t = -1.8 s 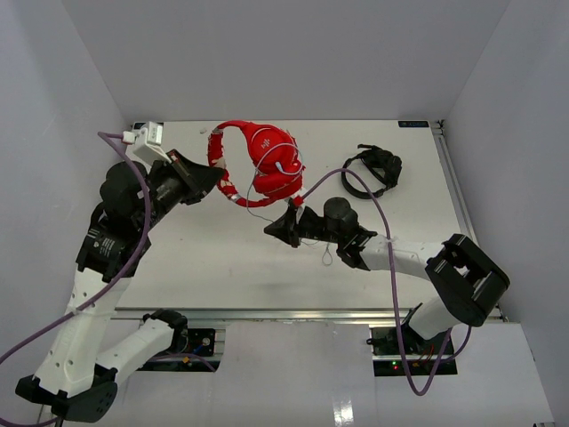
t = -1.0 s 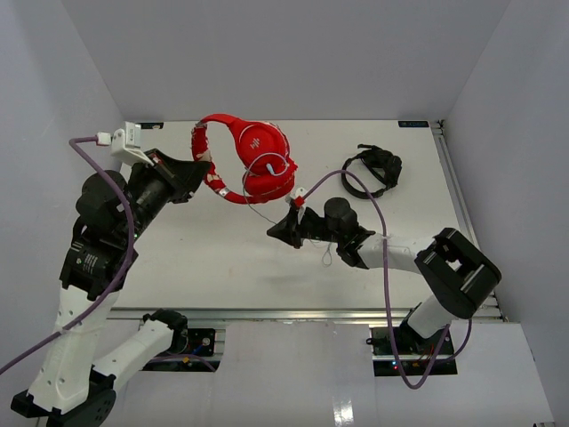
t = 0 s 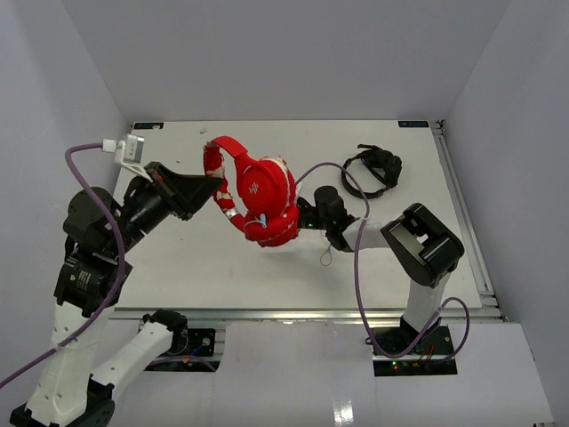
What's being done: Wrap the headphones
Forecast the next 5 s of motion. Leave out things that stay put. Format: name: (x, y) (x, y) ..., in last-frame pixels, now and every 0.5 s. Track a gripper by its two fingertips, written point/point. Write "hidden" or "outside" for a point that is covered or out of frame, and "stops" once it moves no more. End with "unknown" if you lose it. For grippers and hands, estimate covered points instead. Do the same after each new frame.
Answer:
red headphones: (252, 191) (265, 211) (271, 218) (254, 205) (248, 199) (242, 183) (243, 168) (238, 154) (236, 149) (251, 174) (264, 197)
light blue earbud cable: (289, 238) (295, 212) (297, 193) (289, 196) (287, 195) (286, 193) (287, 189) (279, 183) (273, 181) (276, 195) (277, 206)
robot's left gripper: (222, 177)/(222, 177) (245, 211)/(245, 211) (241, 210)/(241, 210) (219, 199)/(219, 199) (214, 196)/(214, 196) (207, 186)/(207, 186) (209, 172)/(209, 172) (202, 164)/(202, 164) (199, 160)/(199, 160) (206, 178)/(206, 178) (231, 203)/(231, 203)
robot's right gripper: (265, 226)/(265, 226) (280, 171)/(280, 171) (290, 133)/(290, 133) (285, 165)/(285, 165) (286, 166)/(286, 166) (268, 181)/(268, 181) (242, 206)/(242, 206) (244, 222)/(244, 222) (250, 231)/(250, 231) (252, 217)/(252, 217) (257, 189)/(257, 189)

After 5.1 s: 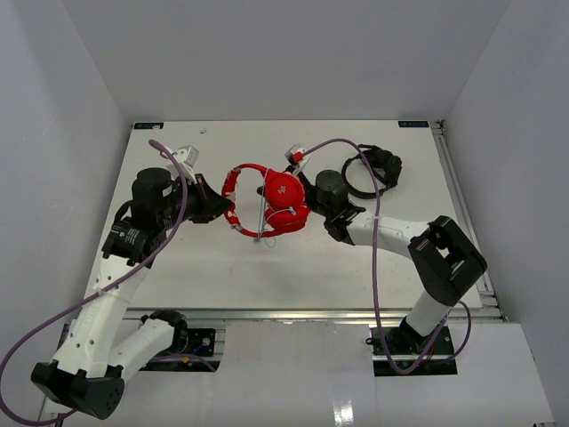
red headphones: (266, 201) (270, 214) (272, 215) (270, 211) (268, 204) (259, 201) (261, 209) (257, 200) (259, 199) (262, 188) (257, 177)
light blue earbud cable: (276, 207) (274, 215) (275, 216) (277, 211) (278, 204) (275, 205) (277, 212) (275, 211) (272, 204) (280, 198) (270, 185)
robot's left gripper: (232, 203)/(232, 203) (238, 210)/(238, 210) (241, 213)/(241, 213) (236, 209)/(236, 209) (236, 202)/(236, 202) (226, 186)/(226, 186) (233, 186)/(233, 186) (224, 176)/(224, 176) (224, 176)/(224, 176) (229, 168)/(229, 168) (220, 168)/(220, 168)
robot's right gripper: (258, 188)/(258, 188) (276, 183)/(277, 181) (280, 179)/(282, 177) (285, 175)/(285, 174) (280, 171)/(281, 171) (282, 181)/(282, 181) (281, 187)/(281, 187) (283, 191)/(283, 191) (283, 191)/(283, 191) (281, 184)/(280, 185) (275, 184)/(273, 185)

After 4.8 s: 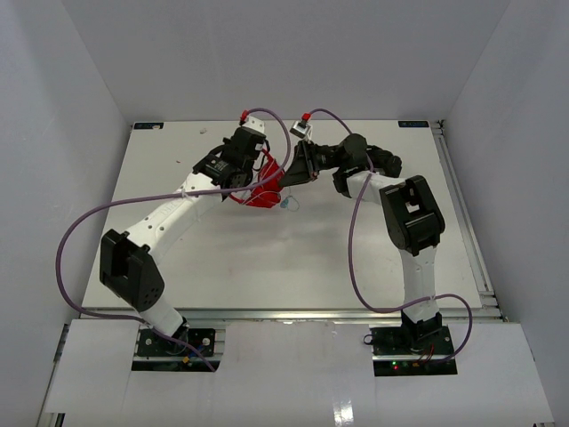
red headphones: (256, 178) (257, 175) (253, 161) (248, 158) (241, 152) (235, 143) (232, 141) (231, 147) (231, 145) stops
light blue earbud cable: (270, 188) (269, 181) (264, 174) (261, 172) (256, 166) (250, 161) (247, 161) stops
robot's left gripper: (225, 166)/(225, 166) (229, 172)/(229, 172) (218, 159)/(218, 159) (212, 162)/(212, 162) (209, 165)/(209, 165) (201, 158)/(201, 158) (200, 160)/(200, 160) (196, 166)/(196, 166) (201, 163)/(201, 163) stops
robot's right gripper: (279, 184)/(277, 185) (269, 183)/(268, 183) (264, 187)/(263, 187) (261, 188)/(261, 188) (258, 192)/(258, 192) (258, 198)/(257, 198) (255, 199)/(255, 199) (255, 201)/(255, 201) (256, 201)/(255, 202) (256, 202)/(256, 203) (259, 213)/(258, 214)

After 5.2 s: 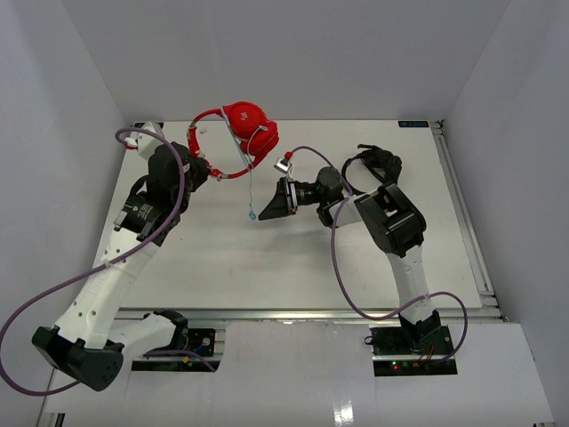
red headphones: (233, 141) (231, 138) (236, 140) (244, 142) (248, 144) (262, 155) (287, 184) (290, 201) (286, 207) (283, 209) (282, 213)
light blue earbud cable: (244, 164) (244, 160) (249, 163) (255, 163) (258, 163) (273, 164) (293, 188) (294, 205) (290, 210) (286, 212) (284, 216)
robot's left gripper: (202, 160)/(202, 160) (199, 157)/(199, 157) (204, 159)/(204, 159) (212, 160)/(212, 160) (218, 161)/(218, 161) (228, 164)/(228, 164) (255, 180)/(255, 180) (264, 195)/(264, 195) (260, 197)/(260, 197) (255, 200)/(255, 200) (256, 205)/(256, 205)
robot's right gripper: (260, 216)/(259, 217) (267, 209)/(269, 199) (262, 220)/(267, 202) (258, 222)/(262, 205) (258, 224)/(260, 211) (265, 212)/(266, 209) (292, 192)/(293, 189) (298, 194)/(299, 192) (301, 202)/(302, 200) (299, 207)/(301, 205) (301, 208)/(302, 207)

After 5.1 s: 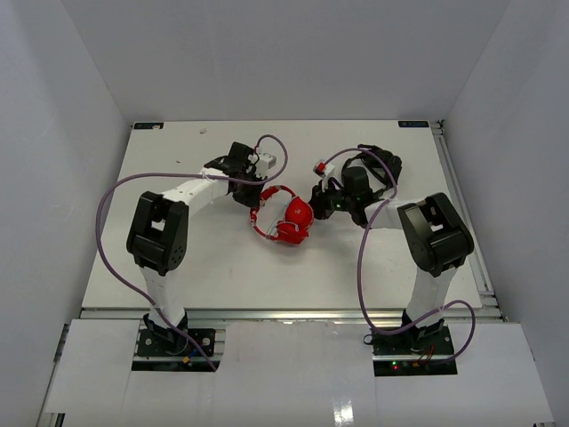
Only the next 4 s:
robot's left gripper: (256, 206)/(256, 206) (252, 210)/(252, 210) (245, 209)/(253, 213) (233, 196)/(257, 205) (241, 200)/(270, 206) (236, 224)/(261, 226) (208, 222)/(232, 219) (211, 223)/(236, 222) (225, 224)/(252, 225)
robot's right gripper: (301, 209)/(303, 208) (304, 215)/(307, 212) (305, 207)/(312, 202) (303, 191)/(317, 183) (291, 214)/(312, 208) (299, 218)/(325, 217) (284, 237)/(308, 229) (279, 239)/(302, 229) (304, 230)/(332, 225)

